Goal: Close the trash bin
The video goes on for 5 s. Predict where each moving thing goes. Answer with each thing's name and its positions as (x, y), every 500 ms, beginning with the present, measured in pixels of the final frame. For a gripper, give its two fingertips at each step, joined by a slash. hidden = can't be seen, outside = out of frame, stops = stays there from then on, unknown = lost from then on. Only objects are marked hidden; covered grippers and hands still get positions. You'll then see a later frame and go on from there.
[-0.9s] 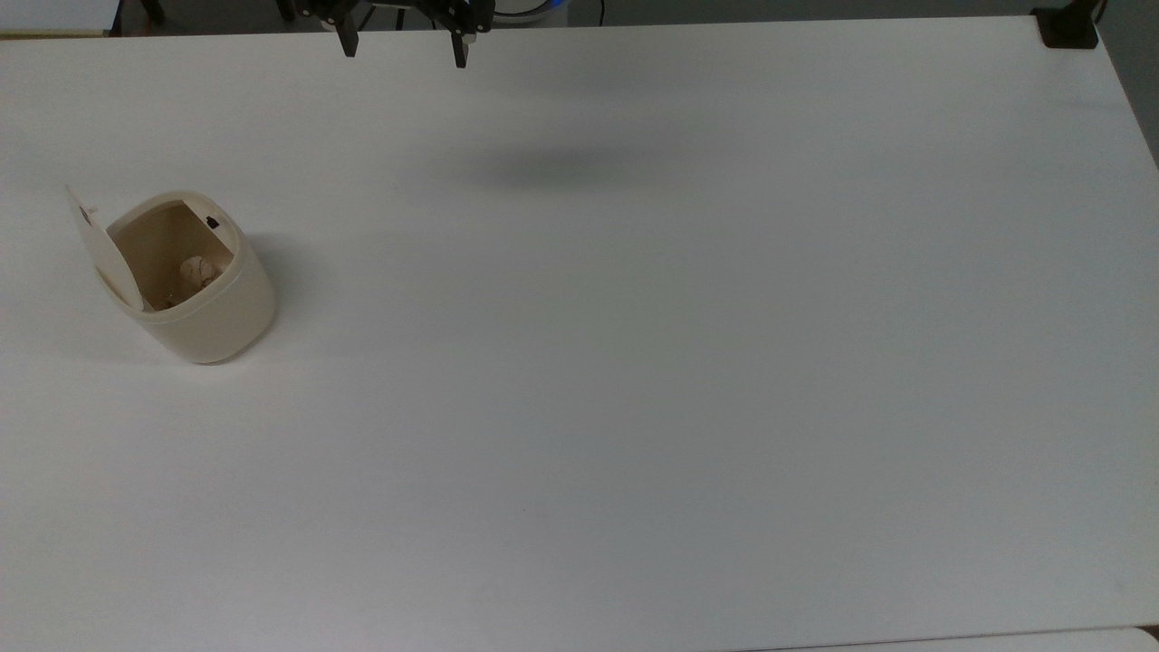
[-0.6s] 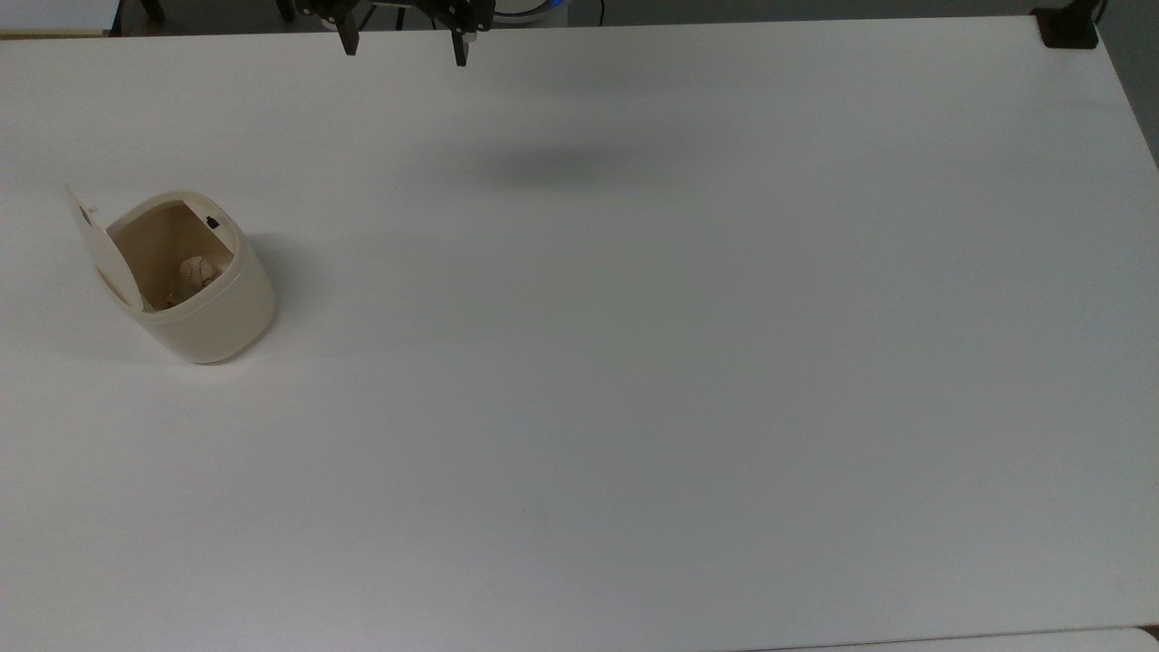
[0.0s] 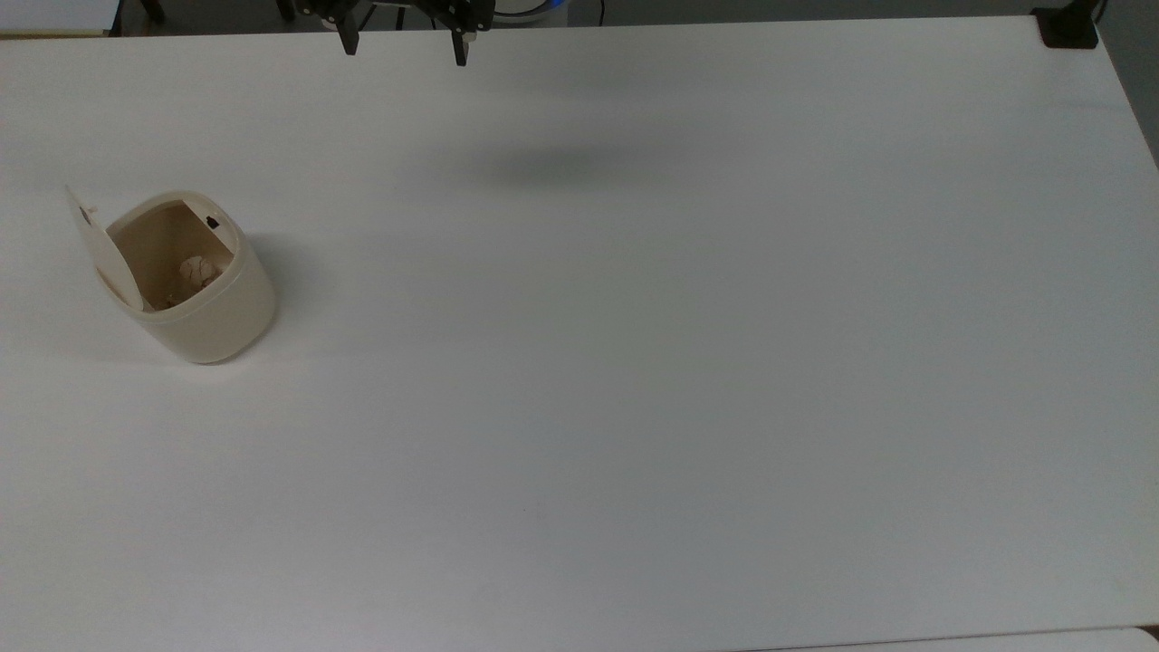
beige trash bin lid: (107, 250) (107, 250) (107, 250) (107, 250) (107, 250) (108, 250) (119, 251) (153, 253) (169, 255) stops
gripper: (356, 52)/(456, 60) (378, 63)/(410, 67) (298, 77)/(298, 77) (144, 99)/(145, 99) (63, 196)/(63, 197) (56, 228)/(57, 228) (94, 240)/(94, 241) (161, 242)/(161, 242) (193, 258)/(194, 258) (198, 260)/(199, 260) (269, 160)/(286, 168)

